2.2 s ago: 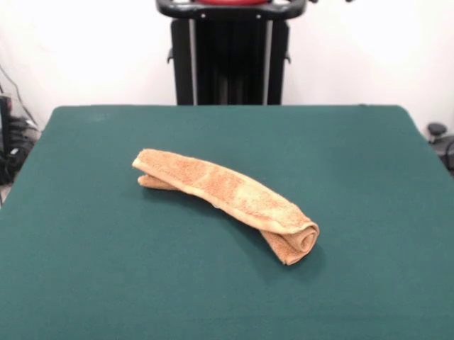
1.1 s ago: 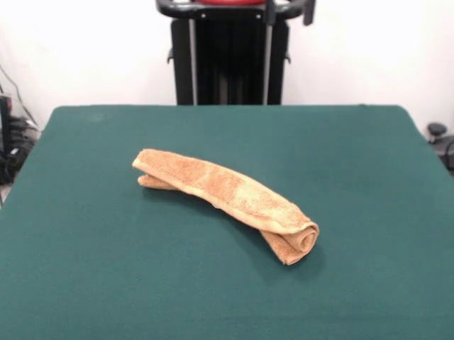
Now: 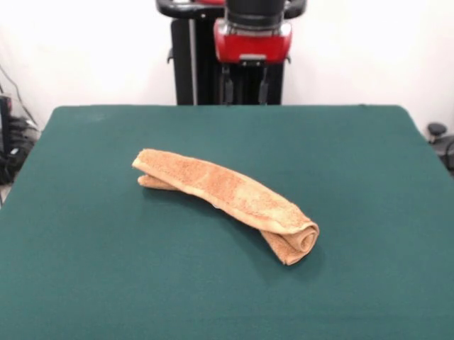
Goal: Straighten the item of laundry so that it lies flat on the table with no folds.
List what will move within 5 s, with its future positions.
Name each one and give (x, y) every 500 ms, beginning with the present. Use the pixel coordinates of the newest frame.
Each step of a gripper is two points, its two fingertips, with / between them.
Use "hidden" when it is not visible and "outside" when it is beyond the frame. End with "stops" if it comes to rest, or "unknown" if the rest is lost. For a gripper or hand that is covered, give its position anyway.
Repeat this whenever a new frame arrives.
orange towel: (230, 198) (230, 198) (230, 198) (230, 198) (230, 198) (232, 198) (237, 196) (243, 195) stops
gripper: (260, 102)/(234, 102) (257, 133)/(230, 133) (255, 159)/(229, 161) (257, 181)/(229, 183) (263, 192)/(234, 195) (267, 196)/(239, 200) (281, 212)/(255, 216) (285, 215)/(259, 219) (285, 217)/(260, 221) (284, 219)/(267, 222) (278, 221)/(274, 222)

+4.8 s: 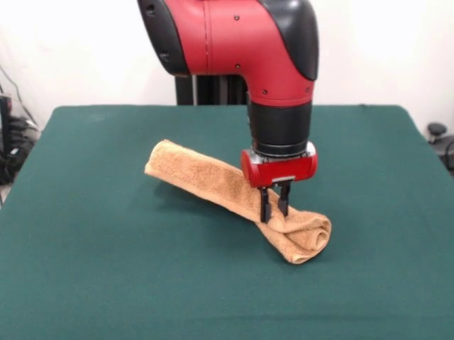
orange towel: (241, 198) (242, 197) (243, 196) (252, 186) (279, 158) (292, 146) (293, 142) (293, 142) (296, 142) (302, 141) (303, 141)
gripper: (278, 221)/(274, 222) (279, 221)/(274, 221) (279, 218)/(274, 219) (284, 204)/(279, 205) (307, 165)/(302, 166) (321, 143)/(317, 144) (318, 142)/(314, 142) (319, 140)/(314, 141) (319, 138)/(315, 139) (326, 135)/(321, 136) (326, 135)/(323, 136)

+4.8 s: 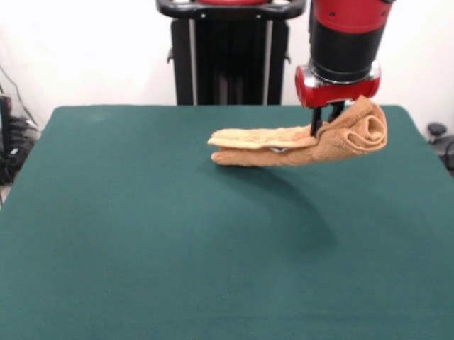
orange towel: (303, 141) (304, 142) (321, 176) (326, 188) stops
gripper: (326, 135)/(322, 136) (327, 136)/(323, 136) (330, 136)/(323, 137) (342, 141)/(314, 144) (343, 145)/(316, 148) (349, 164)/(322, 167) (356, 191)/(332, 195) (355, 198)/(331, 201) (340, 200)/(336, 201) stops

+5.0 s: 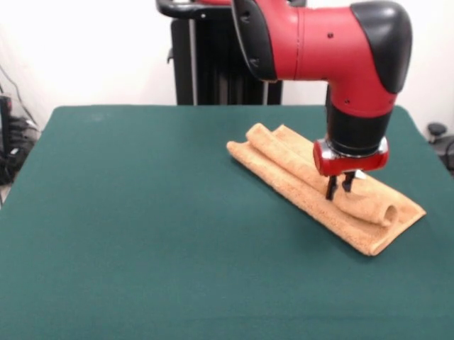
orange towel: (325, 188) (323, 188) (321, 190) (319, 191) (316, 193) (311, 197) (305, 199) (291, 211) (271, 223) (254, 230) (248, 230)
gripper: (339, 201)/(337, 201) (336, 202)/(335, 202) (331, 204)/(330, 204) (330, 204)/(329, 205) (324, 206)/(323, 207) (303, 214)/(301, 215) (277, 210)/(276, 210) (262, 222)/(261, 223) (237, 245)/(236, 245) (195, 271)/(193, 271) (185, 266)/(183, 266)

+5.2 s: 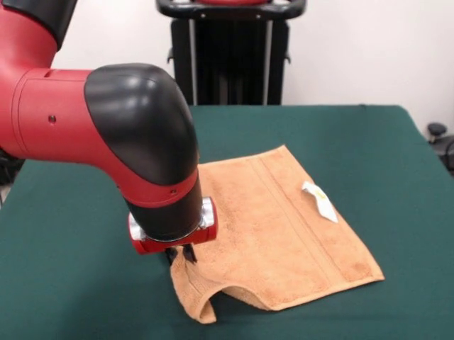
orange towel: (248, 229) (248, 233) (248, 234) (255, 229) (263, 224) (246, 236) stops
gripper: (186, 266)/(185, 266) (203, 262)/(175, 267) (206, 260)/(177, 266) (216, 240)/(187, 246) (251, 199)/(222, 207) (276, 180)/(248, 188) (279, 179)/(252, 188) (284, 190)/(258, 198) (304, 203)/(281, 210) (316, 216)/(293, 220) (315, 218)/(292, 220)

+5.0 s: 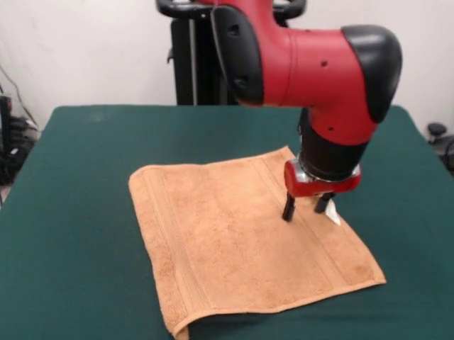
orange towel: (248, 237) (248, 237) (249, 237) (251, 238) (252, 238) (257, 238) stops
gripper: (315, 218)/(292, 220) (319, 224)/(292, 225) (313, 226)/(293, 225) (315, 226)/(300, 224) (317, 227)/(303, 226) (327, 228)/(309, 227) (340, 233)/(313, 229) (340, 235)/(312, 229) (338, 237)/(312, 230) (335, 239)/(312, 231) (334, 242)/(312, 232)

